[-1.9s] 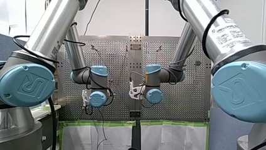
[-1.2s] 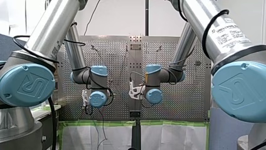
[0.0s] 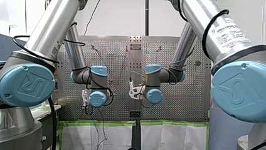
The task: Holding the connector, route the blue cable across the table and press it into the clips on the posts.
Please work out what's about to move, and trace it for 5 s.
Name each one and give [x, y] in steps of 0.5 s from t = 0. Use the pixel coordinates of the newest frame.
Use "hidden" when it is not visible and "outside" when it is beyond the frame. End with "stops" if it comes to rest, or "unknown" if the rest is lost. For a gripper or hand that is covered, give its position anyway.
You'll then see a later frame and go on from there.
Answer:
robot's left gripper: [108, 91] [108, 91] [108, 91] [108, 91] [108, 91] [108, 91] [108, 91] [108, 91] [108, 91] [108, 91] [108, 97]
robot's right gripper: [142, 89] [142, 89] [142, 89] [142, 89] [142, 89] [142, 89] [142, 89] [142, 89] [142, 89] [142, 89] [143, 97]

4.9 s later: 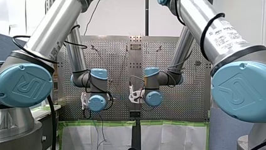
blue cable with connector: [102, 117] [100, 121] [100, 119] [101, 112] [101, 108] [99, 104] [98, 98] [94, 92] [87, 87] stops
robot's left gripper: [108, 94] [106, 104] [108, 101] [106, 89] [103, 76] [100, 68] [98, 59] [94, 48] [88, 41] [87, 49] [90, 48]
robot's right gripper: [142, 94] [144, 102] [142, 96] [136, 81] [134, 63] [131, 59] [127, 52] [123, 49] [121, 49] [119, 44] [114, 44]

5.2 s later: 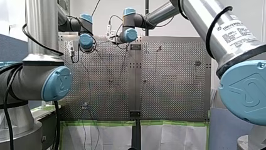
blue cable with connector: [89, 87] [84, 87] [84, 88] [83, 89] [83, 90] [83, 90] [86, 90] [88, 90] stops
robot's left gripper: [89, 47] [83, 46] [84, 46] [84, 50] [85, 50] [83, 53] [83, 55] [86, 54] [90, 47] [96, 42] [100, 46]
robot's right gripper: [114, 41] [112, 41] [113, 42] [114, 42] [117, 43] stops

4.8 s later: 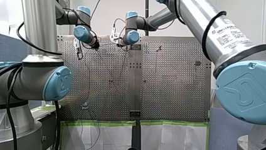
robot's left gripper: [98, 44] [102, 45] [102, 50] [100, 51] [98, 54] [99, 60] [100, 68] [102, 81] [105, 80] [103, 82] [103, 83]
robot's right gripper: [118, 44] [119, 44] [119, 44] [119, 44] [118, 48] [118, 56] [120, 65] [123, 75] [127, 83] [127, 79] [131, 79]

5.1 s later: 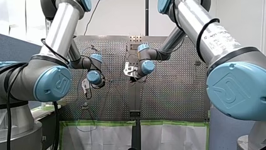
blue cable with connector: [85, 86] [86, 85] [85, 85] [85, 85] [86, 85] [87, 85] [89, 85] [89, 85] [89, 85] [89, 84] [89, 81]
robot's left gripper: [103, 83] [101, 79] [102, 81] [102, 78] [106, 79] [115, 74] [116, 77] [117, 78] [117, 78] [117, 78] [117, 69]
robot's right gripper: [131, 79] [135, 78] [135, 77] [134, 77] [134, 77] [134, 77] [135, 77] [135, 77] [135, 77] [135, 76] [136, 67]

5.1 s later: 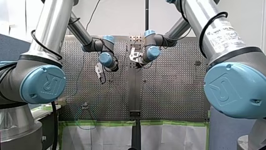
blue cable with connector: [89, 81] [91, 77] [95, 74] [97, 74] [97, 74] stops
robot's left gripper: [117, 67] [116, 56] [118, 44] [121, 49] [120, 48] [119, 51] [118, 57] [118, 58] [118, 55] [120, 51] [123, 38]
robot's right gripper: [137, 65] [141, 54] [140, 41] [142, 45] [144, 47] [148, 48] stops

